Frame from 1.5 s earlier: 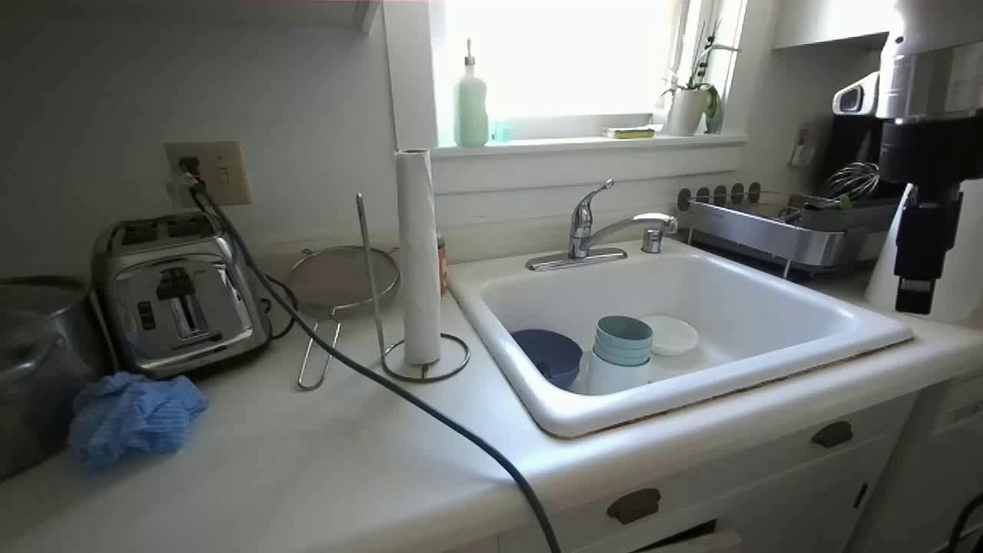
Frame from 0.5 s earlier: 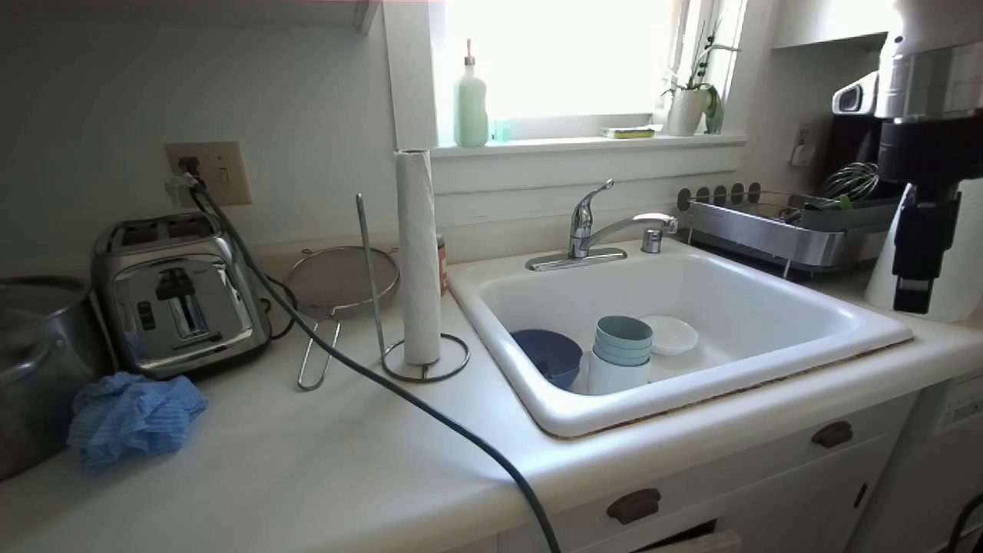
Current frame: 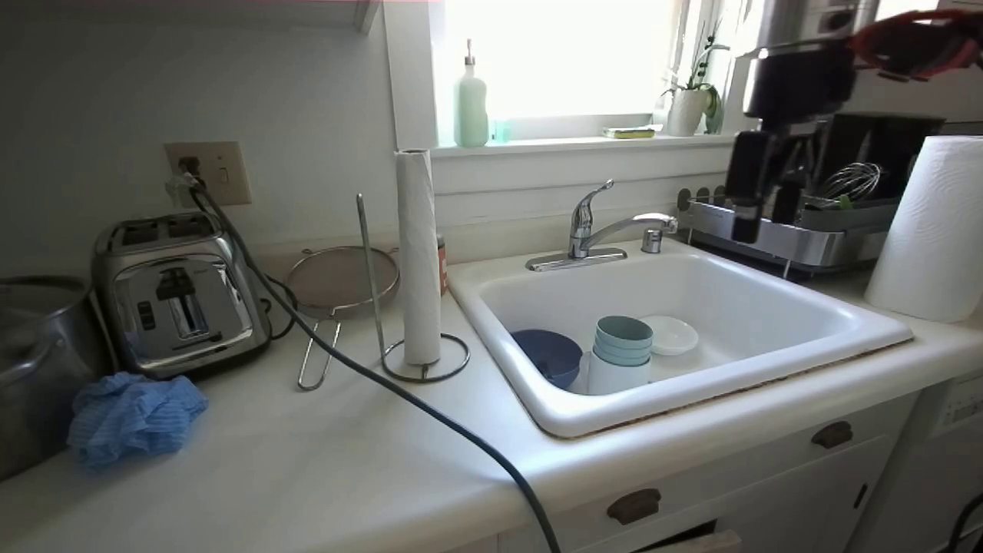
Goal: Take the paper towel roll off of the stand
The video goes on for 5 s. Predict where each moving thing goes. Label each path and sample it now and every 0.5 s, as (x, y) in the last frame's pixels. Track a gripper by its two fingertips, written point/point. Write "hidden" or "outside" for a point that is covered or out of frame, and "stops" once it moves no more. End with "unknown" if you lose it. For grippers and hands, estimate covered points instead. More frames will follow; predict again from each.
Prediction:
gripper: (784, 224)/(748, 242) (643, 195)/(579, 193) (523, 169)/(454, 152) (497, 165)/(430, 145) (495, 163)/(428, 144) (481, 164)/(414, 143) (465, 168)/(412, 150) (459, 160)/(409, 142) (462, 158)/(416, 145) (455, 162)/(433, 155) (443, 161)/(443, 161)

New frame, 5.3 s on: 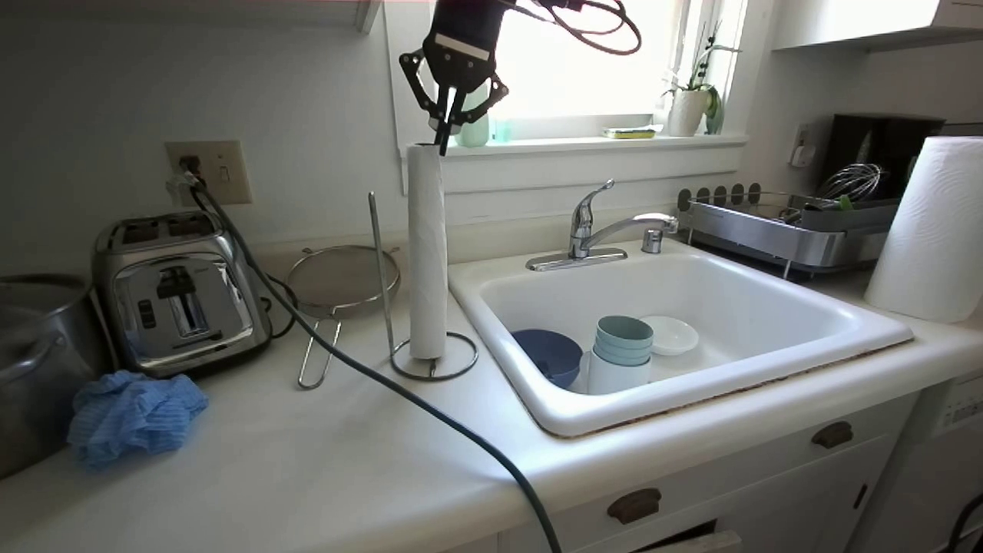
thin paper towel roll: (427, 250) (434, 210) (434, 160) (433, 109) (429, 64) (400, 62) (370, 60) (350, 82) (349, 153) (348, 223) (341, 264)
dark green power cord: (369, 373) (369, 373) (369, 373) (369, 373) (369, 373) (369, 373) (369, 373) (367, 374) (361, 378) (355, 382) (352, 383)
gripper: (439, 155)/(439, 155) (454, 110)/(453, 110) (453, 49)/(452, 49) outside outside outside outside outside (373, 105)/(372, 105) (364, 152)/(364, 152) (363, 152)/(362, 152)

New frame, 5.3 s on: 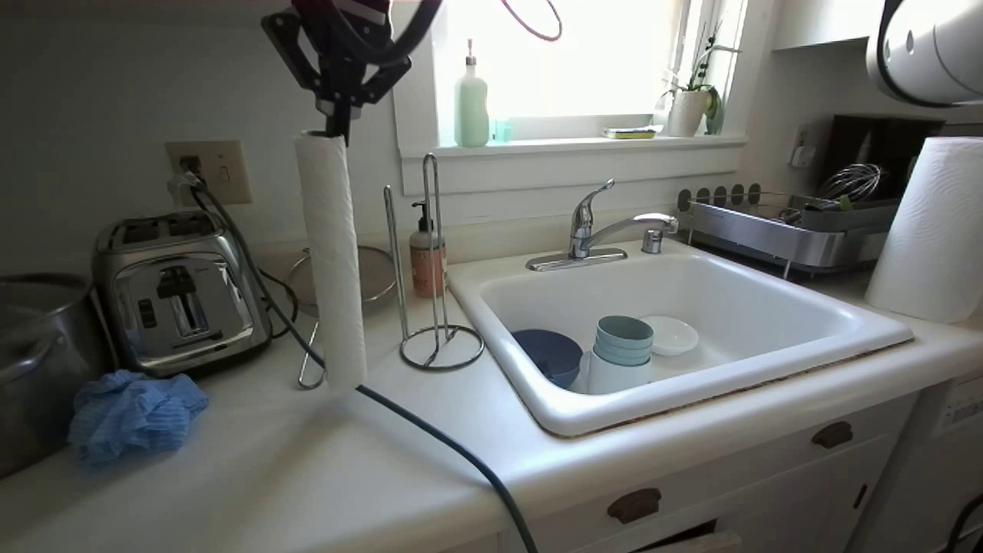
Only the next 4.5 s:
thin paper towel roll: (333, 263) (281, 263) (284, 279) (291, 297) (294, 312) (277, 313) (256, 313) stops
gripper: (337, 145)/(337, 145) (300, 131)/(299, 131) (305, 163)/(304, 163) (318, 187)/(314, 187) (344, 191)/(293, 189) (360, 181)/(270, 175) (352, 179)/(260, 170) (334, 167)/(239, 153) (342, 167)/(245, 154) (414, 46)/(312, 23)

